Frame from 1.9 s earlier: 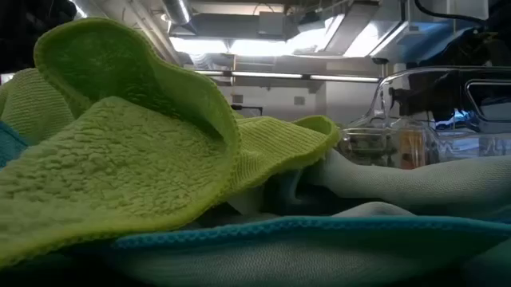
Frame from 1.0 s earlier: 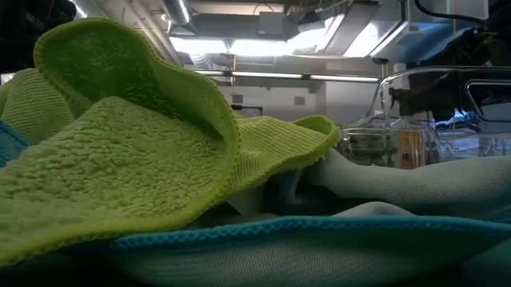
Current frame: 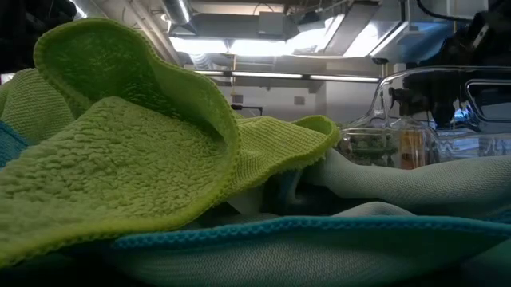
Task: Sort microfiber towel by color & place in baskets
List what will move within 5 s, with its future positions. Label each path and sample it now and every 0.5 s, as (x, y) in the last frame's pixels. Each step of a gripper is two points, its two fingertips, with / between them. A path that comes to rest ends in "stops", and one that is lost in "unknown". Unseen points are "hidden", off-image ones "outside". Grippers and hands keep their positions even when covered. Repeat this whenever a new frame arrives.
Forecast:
lime green plush towel: (140, 145) (140, 145) (140, 145) (140, 145) (140, 145) (140, 145) (140, 145) (143, 148) (152, 155) (275, 56) (438, 28)
robot's right gripper: (403, 81)/(401, 86) (412, 27)/(397, 54) outside outside outside (255, 64)/(251, 81) (229, 115)/(227, 123) (219, 118)/(219, 122) (237, 51)/(237, 52) outside outside

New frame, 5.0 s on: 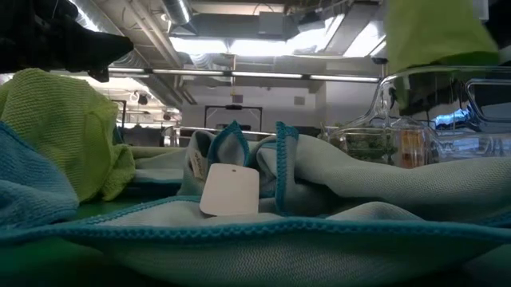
lime green plush towel: (438, 28) (487, 44) (507, 48) (507, 88) (506, 128) (506, 152) stops
robot's left gripper: (131, 43)/(128, 40) (131, 43)/(128, 40) (131, 43)/(128, 40) (131, 43)/(128, 40) (131, 43)/(128, 40) (130, 31)/(127, 28) (135, 40)/(132, 35) (138, 46)/(133, 30) (139, 71)/(139, 58) (111, 126)/(116, 114) (106, 144)/(114, 133)
robot's right gripper: outside outside outside outside outside outside outside outside outside (490, 43)/(481, 69) (419, 35)/(410, 58)

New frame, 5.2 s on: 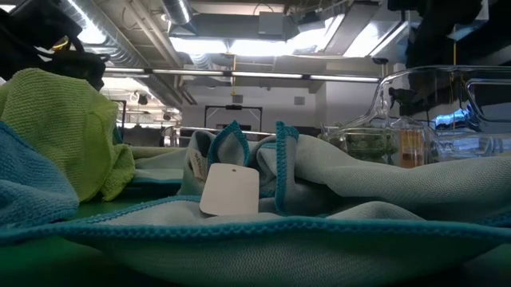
pale green towel: (144, 155) (141, 151) (139, 132) (155, 124) (171, 115) (183, 110) (198, 106) (223, 98) (232, 96) (271, 82) (346, 50)
robot's left gripper: (105, 147)/(112, 136) (116, 139)/(120, 134) (141, 92)/(141, 91) (163, 43)/(163, 43) (184, 21)/(184, 21) (198, 18)/(198, 18) (228, 7)/(228, 7) outside outside outside (249, 28)/(249, 11)
robot's right gripper: (416, 47)/(408, 68) (412, 71)/(405, 89) (365, 38)/(358, 58) (294, 0)/(291, 17) (257, 17)/(260, 31) (239, 19)/(243, 33) (229, 18)/(233, 32) (228, 13)/(231, 27) (231, 18)/(231, 20) outside/(288, 0) outside

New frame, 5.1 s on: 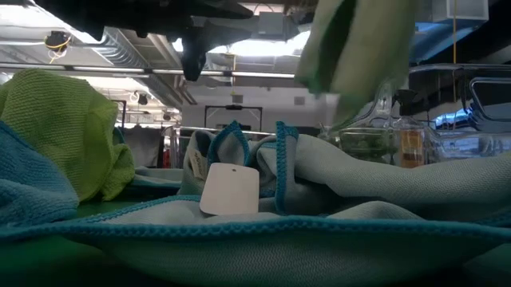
pale green towel: (361, 44) (467, 20) (478, 51) (489, 81) (495, 106) (495, 120) (494, 123) (494, 125) (492, 132) (490, 142) (490, 142)
robot's left gripper: (249, 29)/(249, 12) (249, 29)/(249, 12) (249, 29)/(249, 13) (249, 30)/(250, 14) (249, 31)/(250, 14) (249, 31)/(250, 15) (247, 20)/(246, 2) (241, 3)/outside (240, 3)/outside outside (290, 36)/(282, 9)
robot's right gripper: outside outside outside (501, 47)/(501, 47) outside (504, 126)/(504, 127) (504, 131)/(503, 132) (504, 129)/(503, 133) (480, 98)/(480, 108) (437, 49)/(439, 61) (381, 15)/(382, 34)

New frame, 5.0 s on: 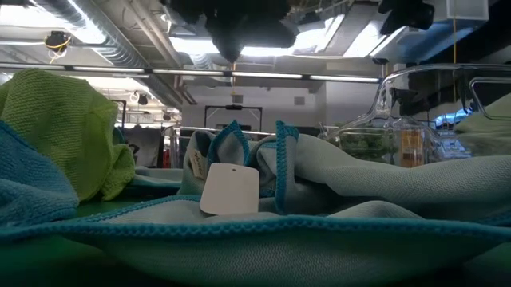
pale blue towel with teal trim and tag: (302, 210) (305, 210) (307, 209) (307, 209) (315, 129) (283, 67) (258, 67) (237, 108) (222, 143) (226, 149) (229, 155)
robot's left gripper: (290, 36)/(282, 9) (286, 142)/(280, 139) (279, 202)/(273, 206) (273, 192)/(272, 192) (291, 59)/(290, 55) outside (253, 15)/(254, 13) (226, 72)/(228, 71) (227, 114)/(228, 113) (227, 141)/(228, 141) (227, 139)/(232, 138)
robot's right gripper: (381, 15)/(382, 34) (379, 26)/(381, 44) stops

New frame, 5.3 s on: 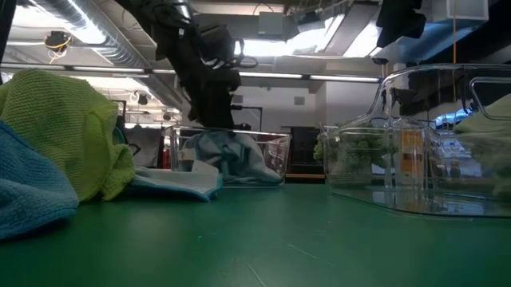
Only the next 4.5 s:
lime green ribbed towel: (61, 134) (61, 134) (61, 134) (61, 134) (61, 134) (61, 134) (61, 141) (62, 147) (106, 119) (221, 91)
robot's left gripper: (229, 137)/(235, 133) (228, 94)/(234, 87) (209, 55)/(210, 42) (170, 45)/(164, 23) (127, 42)/(110, 11) (98, 76)/(57, 54) (88, 113)/(36, 100) (60, 135)/(39, 132) (139, 72)/(139, 72) (250, 23)/(250, 23)
robot's right gripper: (379, 29)/(379, 47) (376, 30)/(377, 48) (376, 31)/(377, 48) (374, 32)/(376, 49) (374, 32)/(376, 49) (374, 32)/(376, 49) (374, 32)/(376, 49) (374, 32)/(376, 49) (355, 15)/(356, 35) outside

